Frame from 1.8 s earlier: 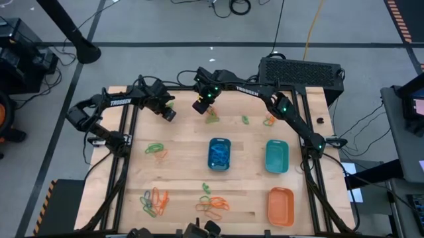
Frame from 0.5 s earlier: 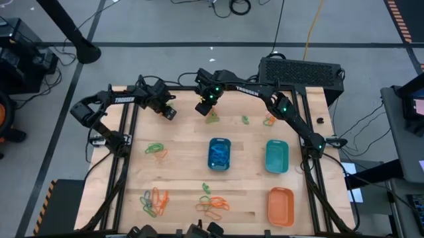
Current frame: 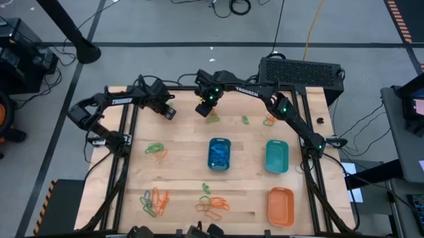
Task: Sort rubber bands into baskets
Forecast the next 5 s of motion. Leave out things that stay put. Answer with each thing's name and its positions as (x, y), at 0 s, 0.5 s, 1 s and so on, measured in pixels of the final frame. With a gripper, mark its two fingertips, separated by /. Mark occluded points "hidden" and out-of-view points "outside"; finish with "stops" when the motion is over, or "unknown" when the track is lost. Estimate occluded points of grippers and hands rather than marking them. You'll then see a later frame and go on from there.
blue rubber band: hidden hidden (172, 110) (174, 113) (174, 118) (176, 122) (178, 125) (189, 129) (207, 136) (213, 145) (216, 149)
robot's left gripper: (168, 112)/(168, 112) (174, 110)/(174, 110) (173, 105)/(173, 105) (175, 112)/(175, 112) (175, 119)/(175, 119) (178, 124)/(178, 124) (180, 125)/(180, 125) (182, 123)/(181, 124) (187, 119)/(186, 122) stops
robot's right gripper: (204, 112)/(205, 111) (202, 113)/(203, 112) (199, 117)/(199, 116) (187, 121)/(187, 120) (180, 117)/(179, 112) (182, 125)/(179, 117) (182, 125)/(180, 119) (187, 125)/(186, 124) (217, 143)/(217, 143) (223, 152)/(223, 152) (223, 149)/(222, 145)

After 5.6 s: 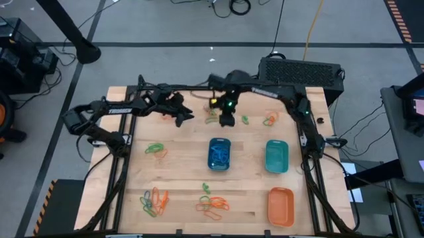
blue rubber band: (210, 111) (210, 111) (210, 111) (210, 111) (207, 98) (211, 103) (213, 105) (215, 108) (215, 113) (216, 117) (215, 141)
robot's left gripper: (192, 112)/(194, 117) (202, 102)/(206, 105) (201, 103)/(205, 107) (204, 103)/(204, 104) (206, 91)/(206, 91) (211, 97)/(211, 97) (215, 99)/(215, 99) (216, 100)/(216, 100) (216, 102)/(217, 102) (203, 113)/(204, 117) (186, 124)/(185, 128)
robot's right gripper: (223, 127)/(223, 122) (235, 121)/(236, 116) (244, 126)/(246, 122) (241, 120)/(243, 116) (235, 114)/(236, 110) (223, 99)/(226, 94) (217, 108)/(221, 102) (215, 107)/(220, 100) (215, 109)/(216, 107) (215, 121)/(215, 121) (212, 151)/(212, 151)

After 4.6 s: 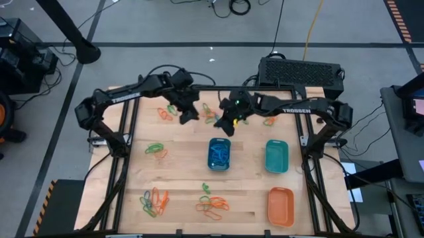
blue rubber band: (217, 118) (215, 146) (214, 160) hidden hidden (218, 157) (218, 157) hidden hidden hidden hidden
robot's left gripper: (197, 115)/(198, 119) (186, 127)/(185, 132) (183, 146)/(184, 151) (167, 171)/(169, 177) (148, 181)/(149, 187) (144, 183)/(144, 189) (143, 186)/(144, 193) (141, 190)/(143, 196) (142, 188)/(143, 193) (146, 190)/(148, 195) (146, 191)/(147, 194)
robot's right gripper: (214, 127)/(214, 127) (213, 157)/(213, 157) (216, 163)/(216, 163) (217, 156)/(217, 156) (212, 155)/(214, 151) (213, 157)/(216, 152) (206, 157)/(208, 152) stops

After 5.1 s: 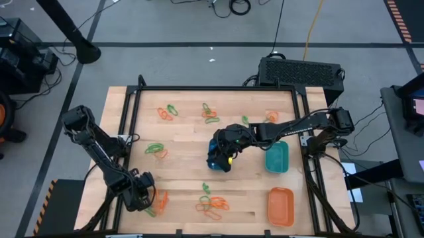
blue rubber band: hidden (148, 194) (167, 170) (183, 151) (188, 151) (191, 148) (192, 148) (195, 149) (207, 148) (214, 148) (215, 151)
robot's left gripper: (146, 193)/(146, 193) (154, 185)/(154, 185) (173, 155)/(173, 155) (184, 142)/(184, 142) (192, 144)/(192, 144) (193, 141)/(193, 141) (194, 140)/(194, 140) (194, 139)/(194, 140) (186, 149)/(187, 157) (174, 146)/(175, 154) (174, 145)/(175, 153)
robot's right gripper: (207, 160)/(208, 154) (203, 159)/(204, 153) (194, 152)/(195, 147) (192, 150)/(194, 146) (191, 148)/(194, 144) (192, 148)/(195, 144) (193, 145)/(194, 142) (193, 144)/(193, 144) (204, 148)/(204, 148) (216, 152)/(216, 152) (215, 154)/(217, 153)

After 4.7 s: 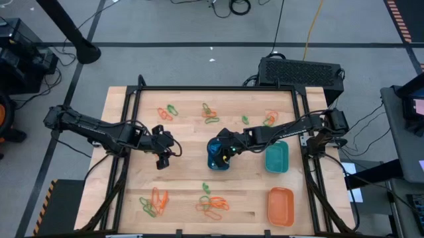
robot's left gripper: (174, 145)/(175, 153) (174, 144)/(175, 153) (175, 145)/(176, 154) (184, 125)/(188, 131) (185, 130)/(189, 135) (174, 130)/(178, 136) (175, 131)/(177, 137) (175, 129)/(178, 135) (175, 126)/(178, 132) (175, 128)/(178, 134) (169, 139)/(172, 144)
robot's right gripper: (215, 153)/(216, 152) (215, 154)/(217, 152) (224, 131)/(226, 130) (244, 116)/(248, 113) (244, 122)/(248, 118) (244, 127)/(244, 127) (253, 139)/(253, 139) (275, 149)/(275, 149) (278, 152)/(280, 150) (274, 151)/(279, 148) (235, 138)/(238, 135)

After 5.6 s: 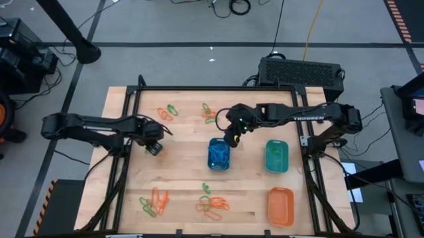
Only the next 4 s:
green rubber band: hidden hidden hidden (162, 138) (179, 127) (191, 127) (193, 129) (194, 128) (209, 128)
robot's left gripper: (147, 141)/(152, 145) (150, 141)/(154, 145) (152, 142)/(154, 144) (156, 141)/(156, 141) (178, 124)/(178, 124) (190, 125)/(190, 125) (192, 124)/(192, 124) (192, 124)/(192, 124) (189, 126)/(191, 130)
robot's right gripper: (225, 133)/(228, 129) (226, 133)/(228, 129) (226, 133)/(228, 129) (225, 133)/(228, 129) (207, 120)/(209, 116) (196, 122)/(200, 116) (194, 128)/(198, 121) (196, 126)/(197, 124) (205, 126)/(205, 125)

